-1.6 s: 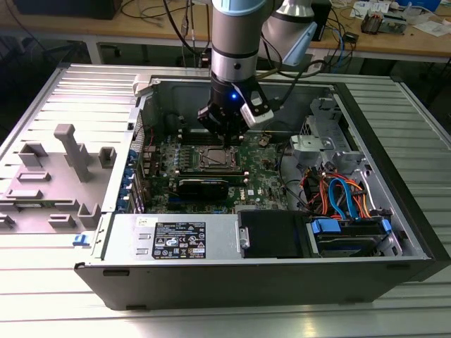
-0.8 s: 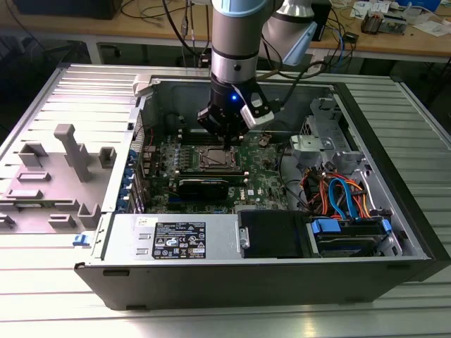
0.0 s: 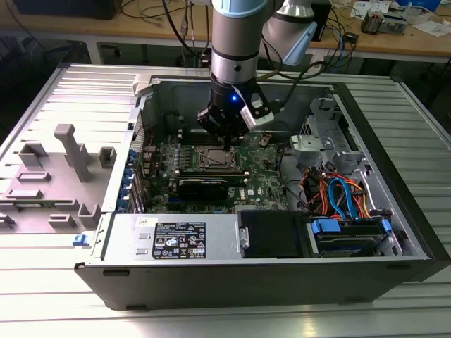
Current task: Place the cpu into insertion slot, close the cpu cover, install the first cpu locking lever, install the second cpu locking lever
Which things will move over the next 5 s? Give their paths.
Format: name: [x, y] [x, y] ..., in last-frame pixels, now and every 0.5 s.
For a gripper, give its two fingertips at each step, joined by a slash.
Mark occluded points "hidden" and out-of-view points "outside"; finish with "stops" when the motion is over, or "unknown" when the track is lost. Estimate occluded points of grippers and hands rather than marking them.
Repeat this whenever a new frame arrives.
gripper: [227, 148]/[226, 148] [227, 147]/[226, 147] [226, 148]/[226, 148] [227, 150]/[226, 150] [227, 150]/[226, 150] [227, 150]/[226, 150] [227, 150]/[226, 150] [226, 151]/[226, 151] [226, 154]/[225, 154] [223, 157]/[223, 157] [219, 160]/[219, 160]

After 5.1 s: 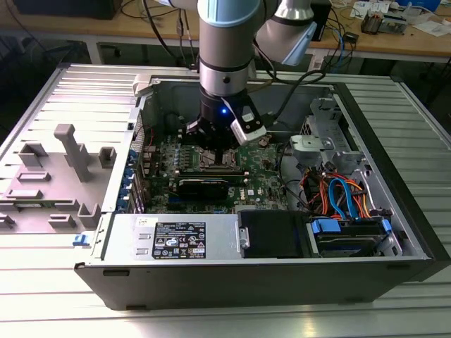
gripper: [218, 160]/[218, 160] [216, 160]/[216, 160] [216, 160]/[215, 160] [216, 160]/[215, 160] [216, 161]/[215, 161] [210, 160]/[210, 160] [207, 161]/[206, 161] [207, 161]/[207, 161] [207, 163]/[207, 163] [206, 164]/[206, 164] [203, 164]/[203, 164]

